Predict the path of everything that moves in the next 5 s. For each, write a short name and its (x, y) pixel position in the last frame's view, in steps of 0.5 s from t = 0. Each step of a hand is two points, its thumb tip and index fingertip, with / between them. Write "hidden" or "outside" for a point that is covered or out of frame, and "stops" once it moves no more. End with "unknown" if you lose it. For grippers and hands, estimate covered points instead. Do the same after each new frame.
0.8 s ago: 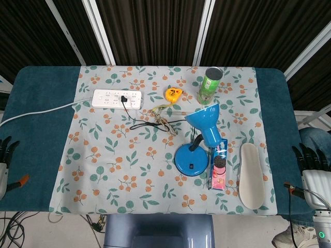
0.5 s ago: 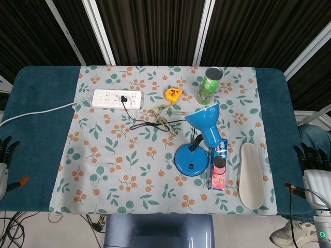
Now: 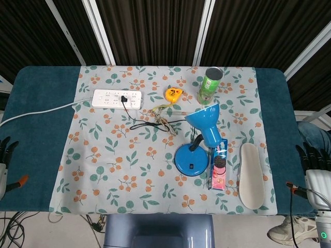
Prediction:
right robot hand: (287, 182)/(296, 145) (280, 185)/(286, 148) (250, 178)/(244, 148) (219, 174)/(208, 152) (211, 179)/(199, 159) (204, 183)/(191, 166) (203, 184)/(190, 166) (203, 183)/(190, 166) (203, 183)/(190, 166) (203, 182)/(190, 166) (211, 181)/(201, 160)

